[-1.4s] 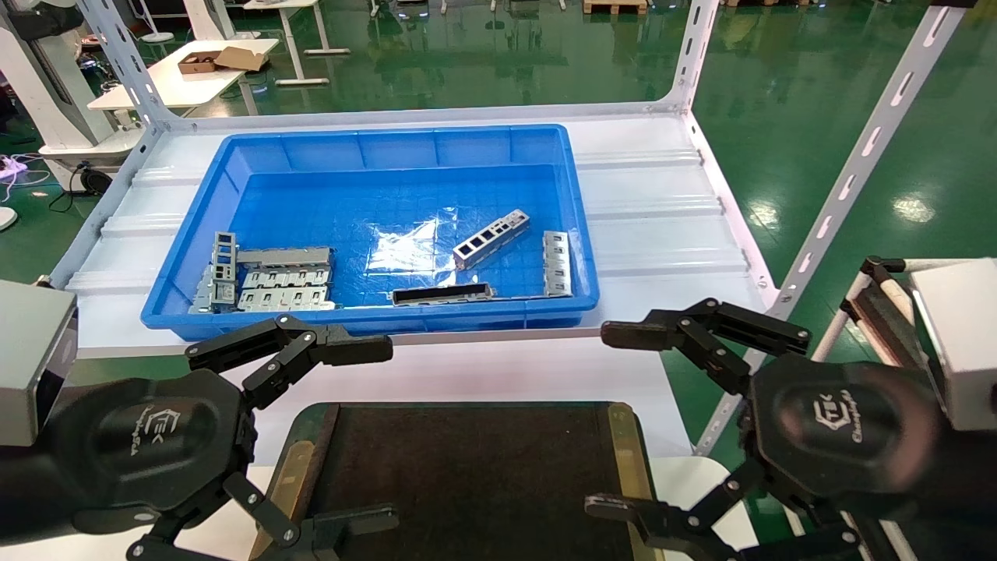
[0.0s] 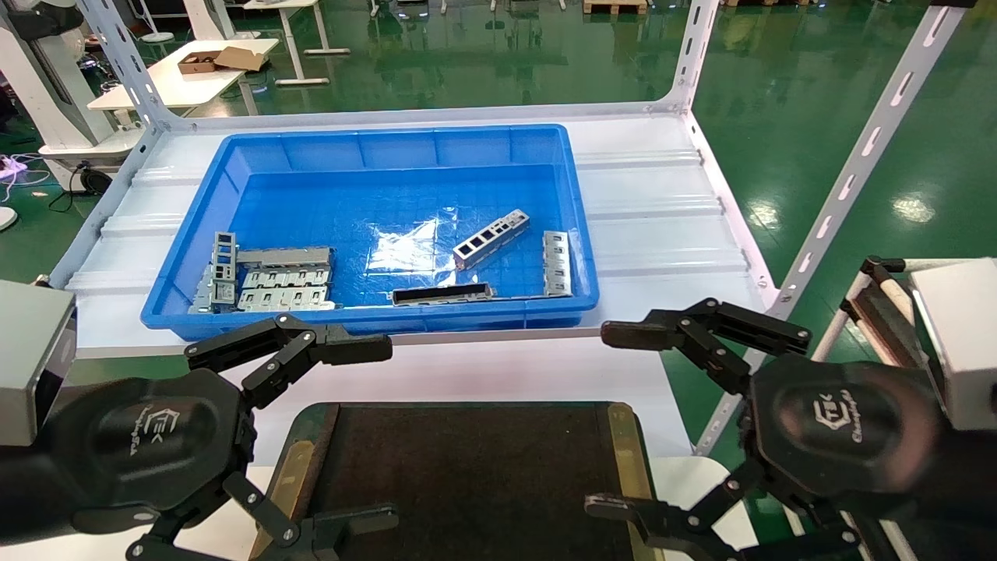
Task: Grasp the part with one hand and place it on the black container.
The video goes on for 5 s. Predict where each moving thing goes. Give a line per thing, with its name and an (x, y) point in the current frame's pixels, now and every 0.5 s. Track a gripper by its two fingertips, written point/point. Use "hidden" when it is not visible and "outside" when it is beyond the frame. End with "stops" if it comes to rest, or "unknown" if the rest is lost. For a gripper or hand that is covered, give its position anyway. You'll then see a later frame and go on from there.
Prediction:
perforated metal bracket: (491, 238) (491, 238) (491, 238) (491, 238) (491, 238) (491, 238) (491, 237) (503, 197) (516, 202) (541, 396) (541, 467)
robot's left gripper: (375, 491)/(371, 357) (429, 364)/(402, 275) (485, 263)/(447, 210) (501, 239)/(460, 199) (495, 252)/(455, 216) (490, 260)/(457, 232) (481, 256)/(464, 243) (488, 219)/(479, 212) (490, 224)/(482, 214) (500, 425)/(494, 411) (523, 501)/(513, 492)
robot's right gripper: (600, 503)/(601, 329) (600, 503)/(601, 329) (600, 503)/(601, 329) (600, 503)/(601, 329) (599, 501)/(600, 330) (586, 481)/(589, 342) (570, 439)/(573, 372) (566, 413)/(567, 395) stops

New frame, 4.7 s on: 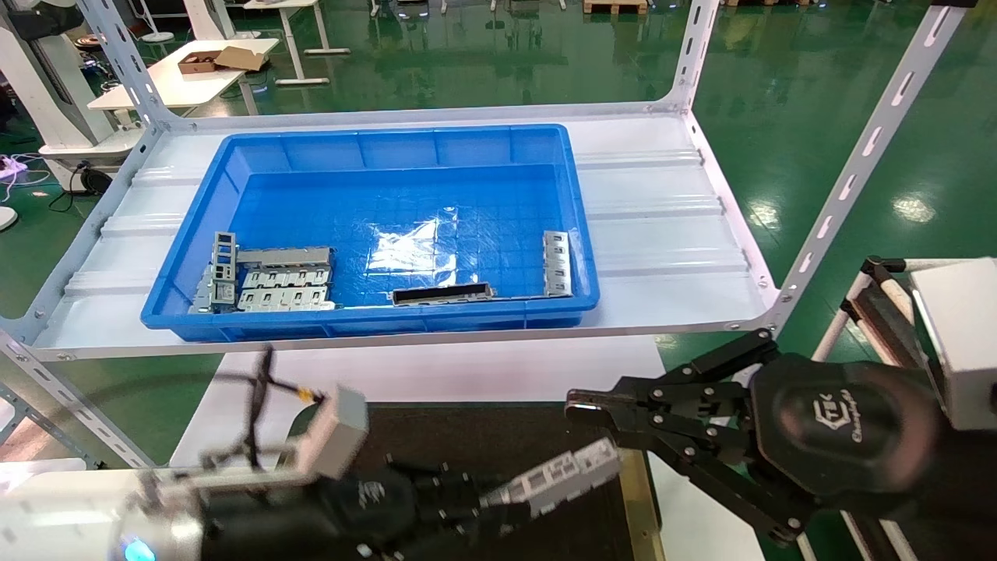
perforated metal bracket: (551, 478) (535, 461) (527, 428) (524, 445) (516, 459) (512, 465) stops
robot's left gripper: (511, 484)/(504, 470) (523, 481)/(513, 476) (527, 448)/(517, 449) (525, 467)/(514, 469) (512, 488)/(501, 491) (519, 483)/(502, 487) (528, 452)/(493, 453) (513, 473)/(467, 451) (464, 490)/(425, 446) (429, 464)/(395, 408) (446, 469)/(411, 410)
robot's right gripper: (566, 408)/(567, 399) (566, 408)/(567, 399) (566, 408)/(567, 399) (566, 408)/(567, 399) (566, 408)/(567, 399) (567, 422)/(568, 386) (576, 460)/(579, 356) (593, 493)/(595, 335) (600, 503)/(601, 329) stops

